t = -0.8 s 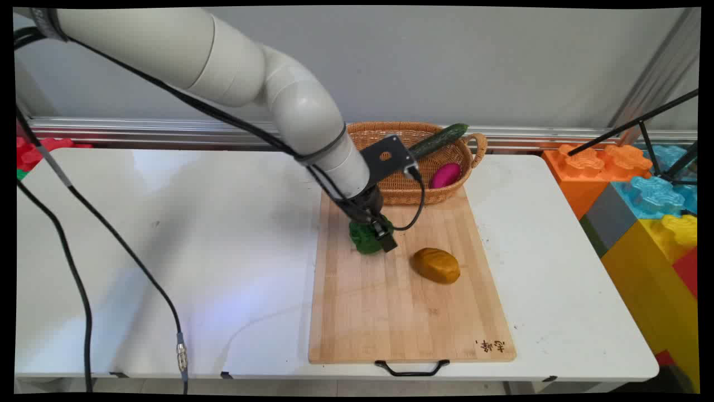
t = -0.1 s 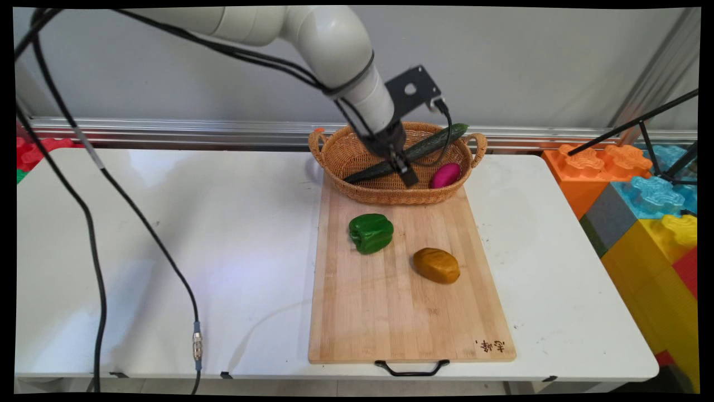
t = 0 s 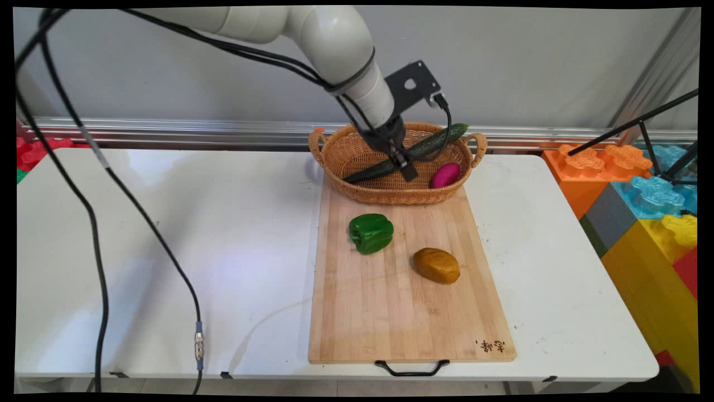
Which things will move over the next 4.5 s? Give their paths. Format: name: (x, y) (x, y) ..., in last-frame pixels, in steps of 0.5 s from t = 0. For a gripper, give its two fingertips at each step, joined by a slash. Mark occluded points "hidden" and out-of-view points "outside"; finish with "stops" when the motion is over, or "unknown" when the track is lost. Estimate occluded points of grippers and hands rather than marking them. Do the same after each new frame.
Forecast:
long dark green cucumber: (406, 155) (406, 155) (406, 155) (406, 154) (415, 156) (426, 158) (437, 160) (438, 242) (428, 278) (413, 292)
black robot gripper: (409, 179)/(395, 162) (416, 168)/(403, 151) (421, 170)/(407, 151) (419, 165)/(409, 151) (425, 165)/(416, 152) (434, 167)/(425, 153) (443, 169)/(434, 154) (434, 255)/(430, 236) (419, 293)/(419, 272) (402, 306)/(405, 286)

